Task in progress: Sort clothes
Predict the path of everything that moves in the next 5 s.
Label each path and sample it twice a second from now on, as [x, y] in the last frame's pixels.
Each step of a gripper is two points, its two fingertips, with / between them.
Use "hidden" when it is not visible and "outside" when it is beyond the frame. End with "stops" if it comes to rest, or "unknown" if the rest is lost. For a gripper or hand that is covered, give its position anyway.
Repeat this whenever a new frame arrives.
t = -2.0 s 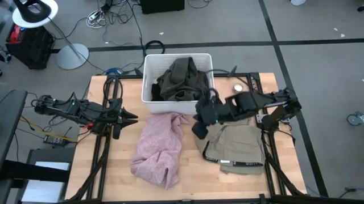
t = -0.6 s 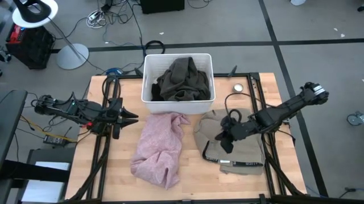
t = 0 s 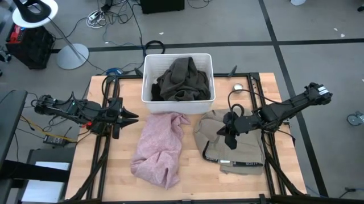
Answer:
khaki shorts: [230, 142] [230, 142] [230, 142] [230, 142] [230, 142] [230, 142] [230, 142] [228, 141] [216, 142] [218, 144] [214, 129]
robot's right gripper: [217, 134]/[217, 133] [217, 134]/[217, 133] [217, 134]/[217, 134] [212, 130]/[212, 130] [228, 127]/[228, 127] [236, 129]/[239, 128] [227, 136]/[235, 131] [224, 140]/[231, 133] [215, 138]/[217, 136] [219, 140]/[220, 139] [217, 121]/[217, 120]

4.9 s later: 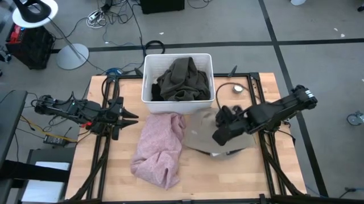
khaki shorts: [218, 133] [198, 112] [178, 76] [167, 62] [171, 72] [174, 79] [176, 80] [178, 80] stops
robot's left gripper: [139, 118]/[139, 122] [139, 117]/[139, 121] [139, 117]/[139, 121] [138, 115]/[138, 119] [134, 111]/[133, 115] stops
robot's right gripper: [218, 126]/[218, 125] [206, 102]/[206, 101] [195, 63]/[196, 62] [176, 56]/[177, 55] [176, 64]/[177, 64] [173, 81]/[174, 80] [174, 95]/[175, 94] [175, 84]/[180, 81] [179, 81]/[186, 77] [185, 98]/[190, 92] [193, 125]/[197, 115]

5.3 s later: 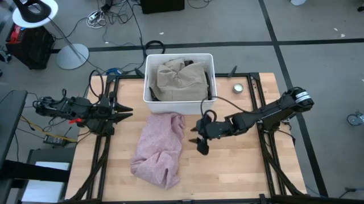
robot's left gripper: [134, 110]/[133, 114] [136, 110]/[136, 115] [142, 115]/[143, 118] [152, 127]/[152, 131] [152, 129]/[153, 132] [152, 129]/[153, 132] [152, 126]/[153, 129] [152, 126]/[153, 129] [147, 129]/[148, 132] [141, 124]/[146, 131] [144, 134]/[148, 141]
robot's right gripper: [189, 140]/[191, 131] [203, 134]/[203, 125] [215, 132]/[213, 124] [216, 130]/[214, 123] [218, 130]/[216, 122] [224, 124]/[222, 117] [228, 120]/[228, 113] stops

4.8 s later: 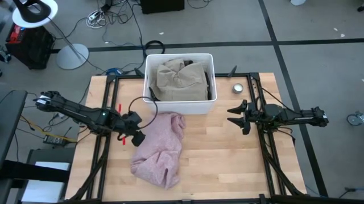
pink garment: [159, 150] [162, 152] [178, 160] [187, 132] [195, 104] [197, 79] [189, 60] [181, 41] [182, 56] [182, 70] [182, 82]
robot's left gripper: [141, 128]/[146, 135] [150, 142]/[155, 147] [170, 152]/[171, 152] [188, 142]/[188, 142] [191, 105]/[191, 105] [178, 53]/[178, 53] [165, 17]/[165, 17] [167, 17]/[167, 17] [161, 53]/[161, 53] [182, 72]/[182, 72] [190, 92]/[190, 92]

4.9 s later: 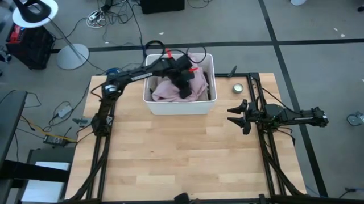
robot's left gripper: [188, 91]/[188, 91] [196, 86]/[197, 88] [188, 76]/[191, 80] [178, 73]/[181, 78] [175, 91]/[175, 91] [173, 94]/[173, 94] [175, 78]/[175, 78] [174, 81]/[174, 81] [163, 95]/[163, 96] [157, 120]/[157, 120] [156, 128]/[156, 128]

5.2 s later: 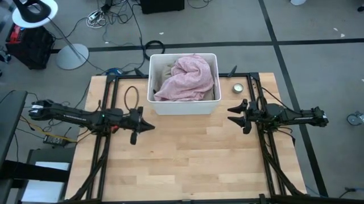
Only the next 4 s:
robot's left gripper: [156, 128]/[156, 128] [152, 126]/[152, 126] [150, 126]/[150, 126] [146, 123]/[146, 123] [143, 121]/[143, 121] stops

